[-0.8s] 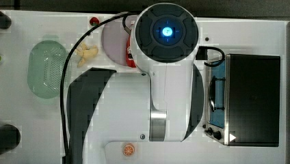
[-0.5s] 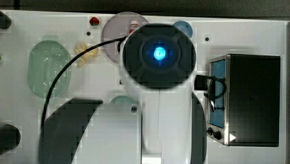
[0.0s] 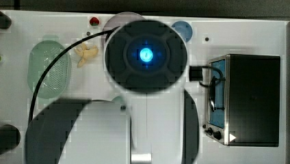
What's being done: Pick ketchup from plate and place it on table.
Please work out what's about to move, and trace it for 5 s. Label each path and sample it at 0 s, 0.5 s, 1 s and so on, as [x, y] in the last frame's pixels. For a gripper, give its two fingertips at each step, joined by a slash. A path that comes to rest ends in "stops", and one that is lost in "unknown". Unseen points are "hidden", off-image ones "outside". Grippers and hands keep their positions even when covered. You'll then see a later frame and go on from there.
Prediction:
red ketchup bottle: hidden hidden hidden hidden [130, 43] [130, 42] [130, 41] hidden hidden hidden [153, 83]
gripper: [157, 95]/[131, 72] [151, 75]/[129, 65] [149, 68]/[129, 63] [145, 55]/[127, 53] [142, 55]/[126, 54] [140, 53]/[127, 52] [143, 52]/[129, 52] [156, 50]/[137, 46] [176, 86]/[159, 79] [168, 104]/[154, 98] [160, 99]/[144, 94]

